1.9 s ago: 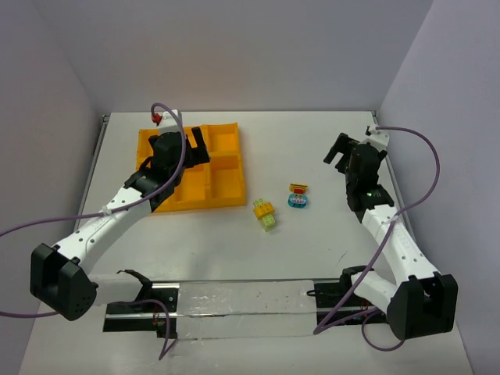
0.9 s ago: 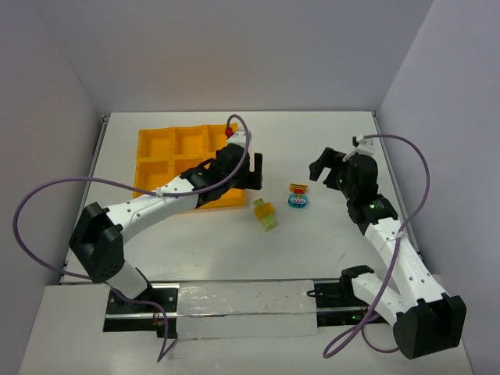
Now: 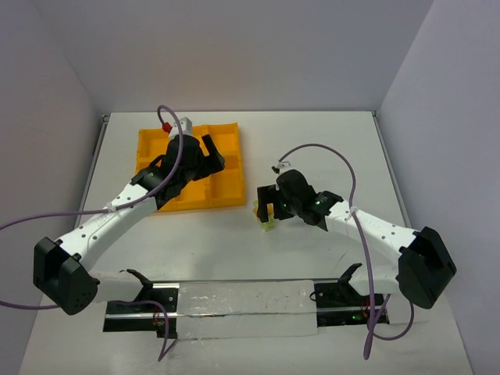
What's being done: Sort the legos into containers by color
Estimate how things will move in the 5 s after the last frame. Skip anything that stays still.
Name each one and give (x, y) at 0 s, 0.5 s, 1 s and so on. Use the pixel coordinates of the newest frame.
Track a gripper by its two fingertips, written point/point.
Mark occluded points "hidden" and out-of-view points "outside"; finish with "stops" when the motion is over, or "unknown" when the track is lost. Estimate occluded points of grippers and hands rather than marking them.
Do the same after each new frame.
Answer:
small lime green lego: (268, 221) (268, 221) (268, 221) (268, 221) (269, 221) (267, 212) (265, 183) (266, 171) stops
lime green lego: (270, 226) (270, 226) (270, 226) (270, 226) (271, 226) (270, 218) (271, 188) (274, 175) (273, 174) hidden hidden
longer lime green lego: (266, 218) (266, 218) hidden hidden hidden hidden (262, 178) stops
rounded yellow lego: (263, 209) (263, 209) (263, 211) (263, 211) (262, 211) (260, 204) (255, 181) (255, 171) stops
oblong yellow lego: (265, 213) (265, 213) (265, 214) (264, 215) (264, 215) (262, 208) (258, 184) (259, 174) stops
robot's left gripper: (201, 167)/(223, 159) (246, 189)/(267, 198) (256, 204)/(269, 217) (259, 206)/(269, 216) (261, 207)/(269, 216) (260, 204)/(266, 210) (246, 160)/(254, 161) (249, 171)/(257, 169) stops
robot's right gripper: (259, 213)/(283, 208) (307, 178)/(331, 187) (312, 180)/(336, 190) (312, 181)/(336, 191) (312, 181)/(335, 191) (311, 181)/(335, 191) (292, 188)/(313, 193) (270, 186)/(286, 190) (267, 171)/(279, 174) (264, 172)/(273, 175) (264, 172)/(269, 174)

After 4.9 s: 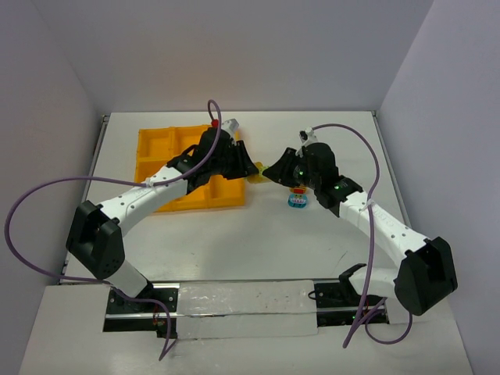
small lime green lego: (266, 170) (263, 169) (267, 162) (269, 152) (244, 155) (224, 176) (224, 190) stops
lime green lego: hidden hidden (266, 179) (239, 165) (199, 140) (197, 143) (209, 149) (220, 158) stops
longer lime green lego: (262, 177) (261, 177) (259, 179) (232, 167) (192, 144) (190, 148) (202, 154) (213, 163) stops
rounded yellow lego: (255, 173) (253, 173) (250, 175) (224, 165) (183, 144) (181, 147) (191, 152) (203, 157) stops
oblong yellow lego: (259, 176) (257, 176) (255, 178) (229, 166) (190, 143) (188, 146) (198, 152) (210, 159) stops
robot's left gripper: (250, 172)/(257, 171) (245, 171)/(253, 170) (244, 176)/(252, 175) (221, 168)/(230, 167) (169, 147)/(177, 143) (173, 149)/(181, 144) (180, 151)/(188, 147) (197, 156)/(203, 153) stops
robot's right gripper: (264, 172)/(269, 174) (260, 170)/(264, 173) (267, 158)/(271, 160) (282, 149)/(287, 151) (238, 157)/(244, 158) (216, 169)/(237, 168) (221, 156)/(237, 154) (217, 153)/(231, 153) (220, 156)/(226, 157) stops

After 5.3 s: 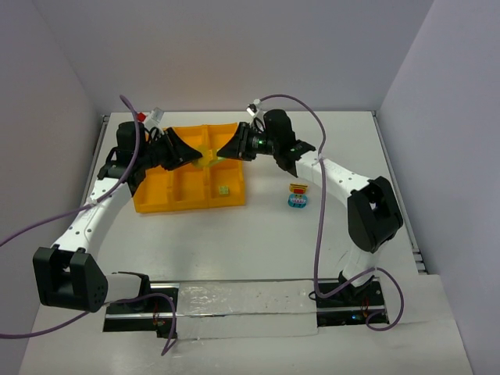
lime green lego: (219, 157) (223, 159) (227, 161) (228, 164) (221, 174) (218, 178) stops
longer lime green lego: (212, 162) (210, 162) (208, 163) (205, 161) (207, 158) (212, 156) (218, 154) (219, 154) (219, 152) (221, 156) (220, 160)
rounded yellow lego: (201, 157) (199, 158) (197, 158) (194, 156) (196, 151) (200, 148) (203, 145) (203, 145) (202, 145) (196, 145) (191, 143)
oblong yellow lego: (208, 159) (206, 159) (204, 159) (202, 156) (204, 152) (209, 150) (212, 148) (212, 148) (211, 148) (204, 147) (199, 145)
robot's left gripper: (196, 157)/(201, 154) (194, 160)/(198, 157) (190, 159)/(195, 155) (186, 156)/(191, 152) (188, 154)/(192, 150) (198, 151)/(200, 146) (199, 147)/(200, 142) (199, 147)/(200, 142) (198, 146)/(200, 142) (191, 147)/(192, 142) (186, 145)/(188, 140)
robot's right gripper: (217, 154)/(220, 155) (219, 157)/(221, 158) (226, 158)/(229, 159) (229, 153)/(233, 154) (222, 161)/(236, 161) (233, 169)/(245, 153) (226, 175)/(232, 153) (214, 164)/(221, 141) (214, 158)/(217, 146) (217, 164)/(220, 154) (215, 166)/(219, 156)

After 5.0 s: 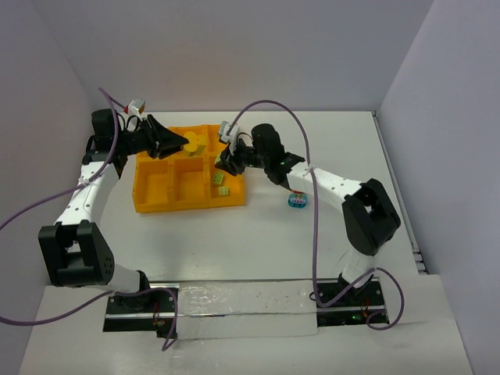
longer lime green lego: (220, 160) (229, 170) stops
lime green lego: (187, 152) (184, 154) (178, 157) (175, 158) (175, 158) (177, 158) (179, 160) (189, 161) (210, 149) (237, 129) (234, 138)
rounded yellow lego: (191, 143) (188, 144) (182, 148) (180, 149) (180, 149) (180, 150) (181, 149) (179, 147) (176, 146) (181, 152) (184, 176)
oblong yellow lego: (199, 145) (196, 146) (190, 150) (187, 152) (187, 152) (187, 152) (189, 155) (196, 158) (218, 147) (244, 129) (242, 138)
robot's left gripper: (186, 145)/(188, 140) (183, 147)/(185, 142) (175, 151)/(179, 146) (173, 151)/(177, 146) (174, 151)/(178, 147) (175, 152)/(180, 147) (175, 152)/(180, 147) (176, 149)/(180, 145) (169, 147)/(173, 142) (178, 155)/(184, 150) (174, 169)/(191, 157)
robot's right gripper: (215, 166)/(219, 156) (214, 173)/(225, 155) (213, 142)/(225, 135) (188, 145)/(205, 145) (185, 147)/(198, 148) (187, 147)/(193, 147) (191, 150)/(196, 151) (196, 154)/(200, 155) (223, 142)/(228, 143) (248, 124)/(254, 125) (248, 131)/(254, 132)

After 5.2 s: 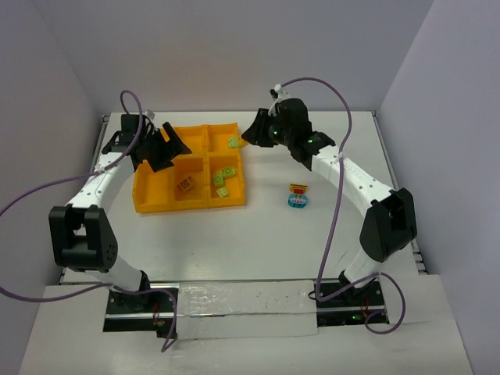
lime green lego: (234, 142) (219, 151) (219, 155) (217, 162) (216, 163) (215, 164) (215, 165) (215, 165) (211, 160) hidden hidden
oblong yellow lego: (241, 142) (227, 149) (227, 151) (225, 157) (224, 158) (223, 159) (223, 160) (223, 160) (226, 162) (248, 164) (267, 158)
robot's left gripper: (174, 163)/(190, 151) (198, 145)/(211, 141) (187, 139)/(204, 148) (199, 151)/(215, 171) (207, 159)/(221, 180) (207, 156)/(222, 176) (210, 156)/(224, 173) (215, 161)/(221, 169) (209, 158)/(216, 165) (211, 148)/(218, 152) (220, 156)/(227, 156)
robot's right gripper: (243, 136)/(249, 137) (227, 145)/(233, 144) (229, 149)/(234, 148) (226, 151)/(231, 151) (225, 151)/(230, 151) (224, 153)/(229, 152) (223, 154)/(227, 154) (223, 154)/(227, 154) (226, 158)/(231, 157) (243, 159)/(249, 158) (270, 149)/(276, 149)

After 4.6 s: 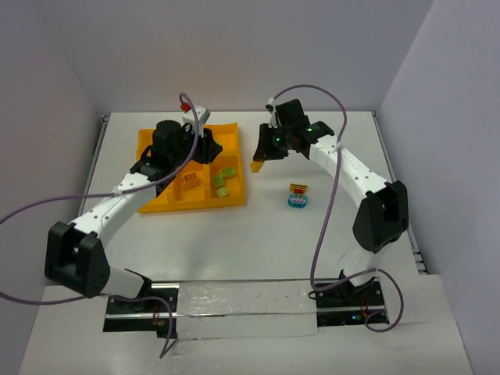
oblong yellow lego: (257, 164) (271, 155) (270, 157) (236, 159) (197, 163) (190, 170) (192, 187) (192, 191) stops
robot's left gripper: (215, 144)/(222, 148) (218, 157)/(226, 157) (210, 165)/(231, 163) (170, 141)/(195, 134) (131, 154)/(155, 140) (133, 157)/(157, 142) (134, 157)/(158, 142) (154, 159)/(179, 147) (174, 161)/(198, 151) stops
robot's right gripper: (255, 158)/(261, 158) (271, 149)/(277, 150) (270, 150)/(277, 151) (231, 152)/(237, 151) (192, 159)/(197, 157) (181, 166)/(195, 163) (193, 157)/(211, 153) (287, 156)/(308, 159) (294, 186)/(314, 191) (291, 188)/(302, 190) (290, 188)/(303, 190)

